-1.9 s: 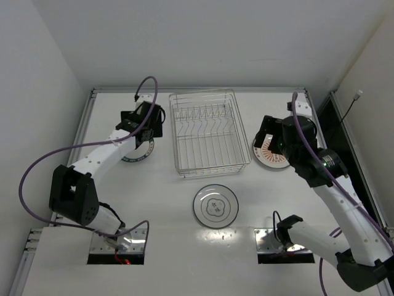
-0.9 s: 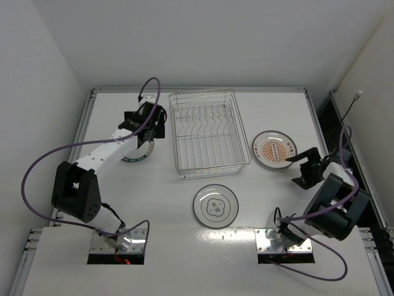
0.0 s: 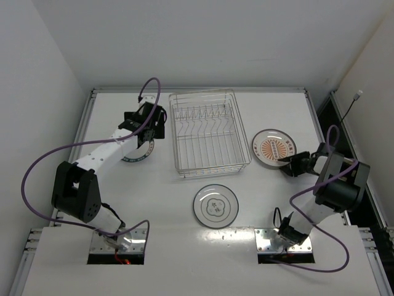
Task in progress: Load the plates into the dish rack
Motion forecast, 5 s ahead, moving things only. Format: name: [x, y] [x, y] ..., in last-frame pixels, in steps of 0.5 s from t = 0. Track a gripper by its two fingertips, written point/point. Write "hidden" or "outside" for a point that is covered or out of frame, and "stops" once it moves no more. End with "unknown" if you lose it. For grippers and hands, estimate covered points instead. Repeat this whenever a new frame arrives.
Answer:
orange sunburst plate: [274, 148] [270, 133] [249, 103] [241, 99] [239, 99] [236, 101] [234, 105] [230, 109] stops
right gripper: [278, 160]/[280, 167] [275, 143]/[277, 146] [251, 110]/[254, 112] [239, 107]/[244, 108] [236, 110]/[240, 111] [233, 112]/[238, 113] [230, 114]/[235, 115] [229, 115]/[234, 116] [242, 151]/[253, 153] [235, 197]/[249, 205] [228, 206]/[241, 214]

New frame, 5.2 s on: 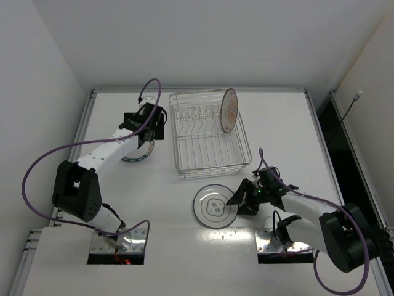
white plate with black flower outline: [215, 206] [217, 199] [237, 145] [243, 107] [231, 104] [223, 109] [223, 112] stops
teal-rimmed plate: [135, 146] [135, 146] [135, 146] [135, 146] [135, 146] [135, 146] [135, 146] [135, 146] [133, 147] [134, 138] [162, 99]
left gripper: [160, 138]/[127, 128] [160, 138]/[127, 128] [159, 137]/[126, 127] [159, 137]/[125, 127] [159, 137]/[126, 128] [160, 138]/[127, 128] [157, 144]/[132, 132] [153, 150]/[137, 140] [147, 151]/[139, 147] [147, 141]/[145, 138] [167, 101]/[164, 98]
right gripper: [226, 205]/[238, 213] [233, 202]/[237, 205] [253, 152]/[255, 157] [251, 116]/[253, 121] [228, 111]/[232, 113] [216, 115]/[221, 116] [218, 122]/[227, 123] [226, 124]/[240, 126] [238, 130]/[253, 132] [250, 149]/[266, 150] [258, 163]/[274, 164]

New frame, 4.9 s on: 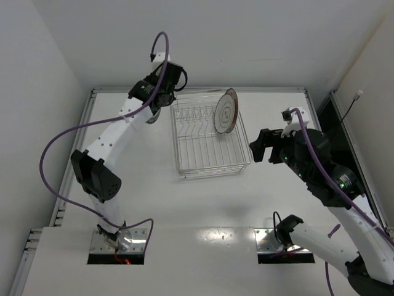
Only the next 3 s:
teal-rimmed plate: [151, 104] [199, 84] [213, 95] [216, 105] [212, 114] [217, 113] [217, 113]
left gripper: [157, 105]/[153, 104] [200, 87]/[199, 81] [213, 94]/[212, 90] [215, 102]/[216, 98] [214, 112]/[215, 105] [221, 108]/[217, 83] [191, 128]/[188, 99]
right gripper: [257, 162]/[273, 163] [263, 168]/[279, 170] [267, 180]/[283, 181] [269, 185]/[285, 185] [268, 185]/[285, 186] [267, 179]/[283, 180] [255, 166]/[272, 166]

